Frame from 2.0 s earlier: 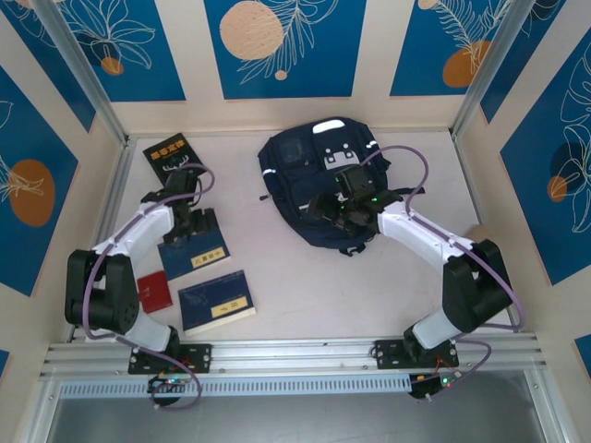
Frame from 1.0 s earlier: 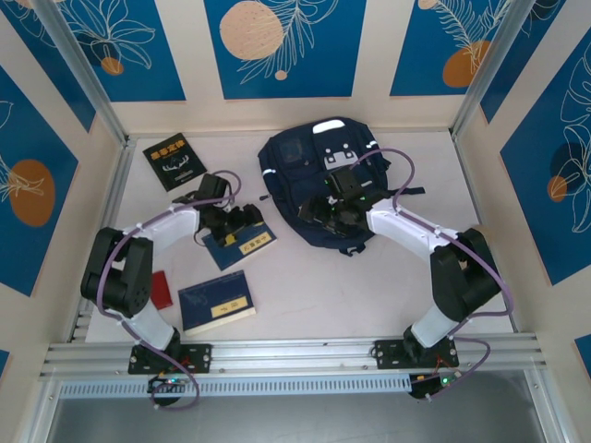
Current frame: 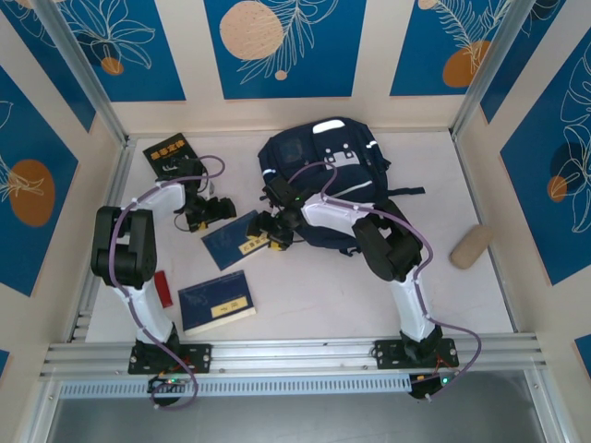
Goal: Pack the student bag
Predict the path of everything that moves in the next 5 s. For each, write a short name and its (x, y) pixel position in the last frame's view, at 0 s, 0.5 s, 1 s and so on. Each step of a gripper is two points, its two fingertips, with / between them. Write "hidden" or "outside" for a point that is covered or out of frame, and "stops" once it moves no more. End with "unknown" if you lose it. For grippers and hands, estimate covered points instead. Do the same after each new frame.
blue book with yellow label: (239, 240) (231, 234) (243, 232) (246, 232) (249, 233) (251, 234) (247, 231) (247, 230) (249, 229) (249, 227) (245, 212)
left gripper: (225, 216)/(201, 228) (230, 222)/(206, 233) (231, 228)/(215, 237) (237, 225)/(223, 236) (243, 221)/(231, 234) (247, 221)/(235, 235) (242, 232)/(225, 247) (241, 234)/(222, 248) (244, 232)/(227, 245) (248, 228)/(235, 239) (246, 214)/(237, 224)
right gripper: (249, 236)/(272, 248) (246, 219)/(265, 229) (249, 209)/(266, 214) (254, 216)/(270, 221) (258, 223)/(273, 228) (261, 228)/(276, 234) (264, 228)/(275, 234) (265, 228)/(275, 234) (267, 228)/(276, 233) (266, 228)/(276, 233) (261, 217)/(271, 227)

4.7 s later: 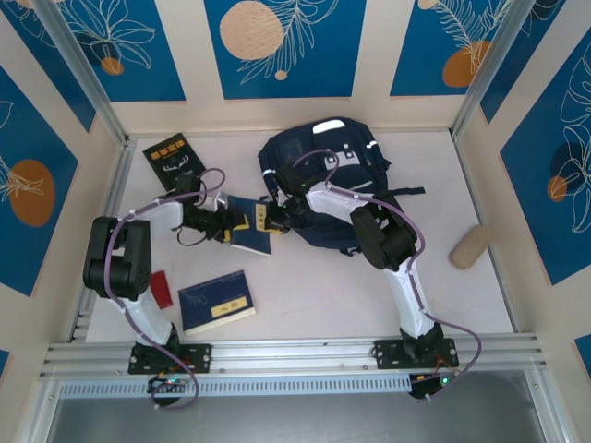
blue book with yellow label: (248, 225) (242, 203) (236, 181) (261, 170) (307, 165) (361, 173) (403, 191) (404, 194) (404, 192) (388, 183) (396, 198)
left gripper: (248, 226)/(237, 236) (244, 206)/(237, 215) (240, 186)/(236, 195) (250, 177)/(242, 188) (270, 175)/(253, 190) (308, 189)/(288, 200) (346, 216)/(331, 216) (341, 218)/(330, 217) (332, 199)/(327, 198) (331, 183)/(325, 182) (328, 177)/(322, 176)
right gripper: (265, 228)/(275, 234) (259, 209)/(269, 222) (253, 190)/(262, 211) (274, 180)/(282, 200) (313, 176)/(319, 189) (361, 184)/(365, 192) (399, 202)/(403, 208) (401, 204)/(404, 210) (402, 204)/(405, 210) (390, 203)/(394, 210) (392, 212)/(397, 219)

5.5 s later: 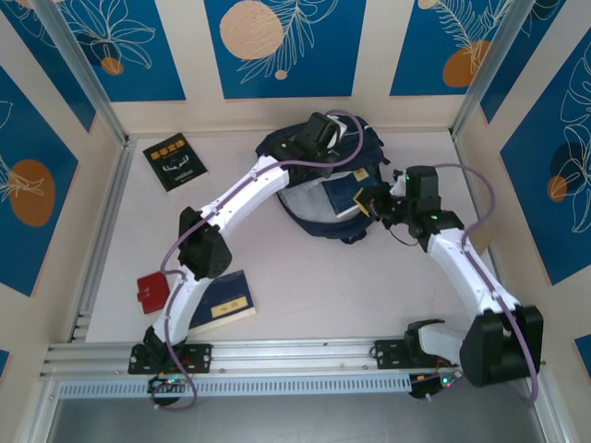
blue book with yellow label: (353, 191) (331, 186) (319, 170) (319, 175) (322, 170) hidden hidden hidden hidden hidden hidden
thick navy book with yellow label: (217, 302) (217, 302) (217, 302) (217, 302) (217, 302) (217, 302) (217, 302) (217, 302) (223, 299) (237, 281) (238, 276)
navy backpack: (320, 177) (319, 179) (319, 177) (317, 178) (314, 177) (304, 177) (300, 176) stops
left gripper: (326, 175)/(320, 174) (323, 169)/(318, 168) (322, 168)/(317, 167) (320, 167)/(315, 166) (321, 173)/(314, 172) (276, 201)/(258, 204) (233, 220)/(207, 227) (207, 222)/(181, 231) (202, 220)/(176, 230) (209, 229)/(184, 240) (223, 253)/(198, 266)
right gripper: (354, 197)/(358, 205) (332, 191)/(337, 198) (320, 177)/(325, 185) (325, 174)/(332, 192) (344, 196)/(350, 210) (333, 196)/(346, 210) (277, 231)/(295, 238) (234, 277)/(248, 275) (235, 291)/(246, 286) (248, 267)/(260, 263) (252, 254)/(270, 255)

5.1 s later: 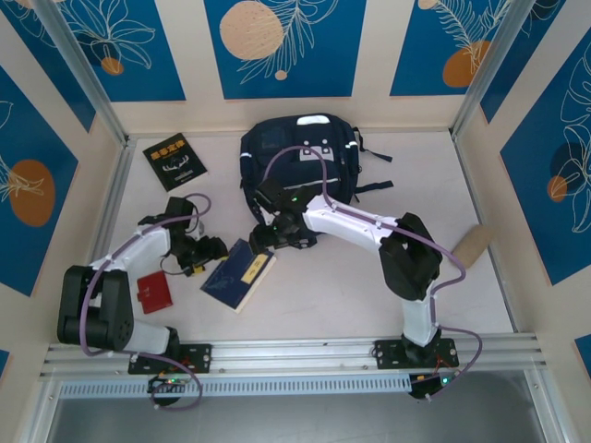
thick navy book with yellow label: (238, 275) (242, 276) (252, 273) (251, 272) (253, 272) (259, 269) (255, 264) (240, 229) (246, 179) (257, 160) (295, 169)
left gripper: (225, 258)/(200, 271) (239, 271)/(214, 281) (249, 280)/(226, 290) (246, 277)/(222, 287) (247, 278)/(227, 286) (254, 269)/(240, 277) (249, 264)/(240, 270) (235, 233)/(230, 238) (242, 184)/(238, 193) (252, 166)/(246, 178) (272, 175)/(258, 184)
right gripper: (253, 252)/(272, 253) (259, 260)/(283, 259) (261, 255)/(283, 253) (262, 263)/(286, 261) (267, 269)/(286, 267) (270, 270)/(288, 267) (271, 268)/(291, 266) (271, 230)/(294, 238) (273, 192)/(286, 216) (276, 170)/(281, 199) (307, 178)/(312, 198)

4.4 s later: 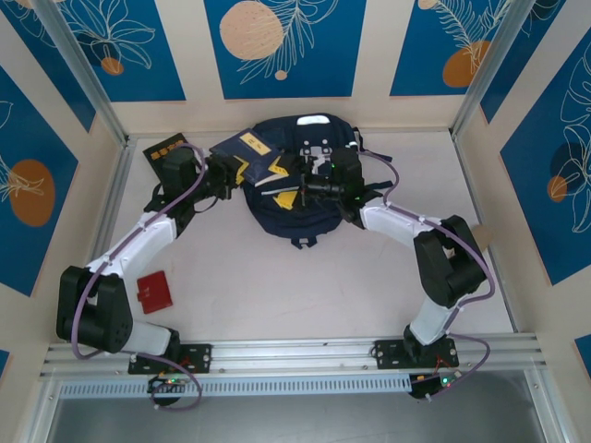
thick navy book with yellow label: (249, 158) (287, 167) (325, 177) (354, 187) (370, 197) (378, 203) (372, 202) (364, 200) (344, 195) (323, 190) (306, 186)
left gripper: (248, 164)/(244, 177) (268, 173)/(256, 183) (287, 182)/(268, 189) (301, 191)/(279, 196) (305, 200)/(289, 203) (306, 202)/(294, 203) (302, 191)/(293, 191) (299, 182)/(293, 180) (302, 180)/(296, 178) (305, 177)/(299, 175) (307, 175)/(302, 173)
right gripper: (270, 168)/(275, 199) (301, 177)/(306, 199) (331, 185)/(336, 198) (356, 194)/(361, 202) (372, 204)/(377, 212) (380, 211)/(384, 219) (376, 213)/(381, 221) (369, 213)/(373, 221) (347, 205)/(352, 212) (325, 196)/(330, 204) (308, 189)/(313, 198)

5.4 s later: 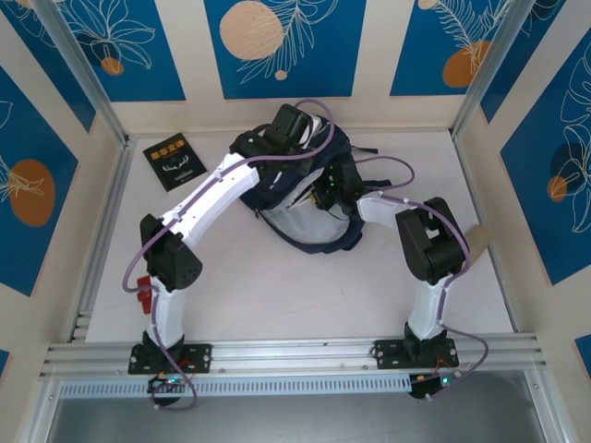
black book with gold title: (175, 162) (175, 162) (175, 162) (175, 162) (175, 162) (175, 162) (181, 172) (194, 195) (205, 217) (210, 227) (215, 236)
left gripper: (307, 174)/(301, 172) (302, 174)/(287, 173) (297, 174)/(272, 174) (260, 172)/(238, 175) (222, 170)/(203, 175) (185, 168)/(168, 175) (194, 180)/(175, 189) (211, 208)/(189, 218) (220, 231)/(197, 243) (216, 239)/(194, 254) (211, 247)/(191, 265)
right gripper: (308, 187)/(313, 200) (328, 198)/(338, 214) (348, 209)/(362, 228) (345, 207)/(360, 225) (341, 205)/(358, 222) (338, 203)/(356, 219) (338, 203)/(356, 219) (338, 204)/(356, 220) (323, 208)/(342, 222) (289, 217)/(307, 225) (254, 225)/(272, 229)

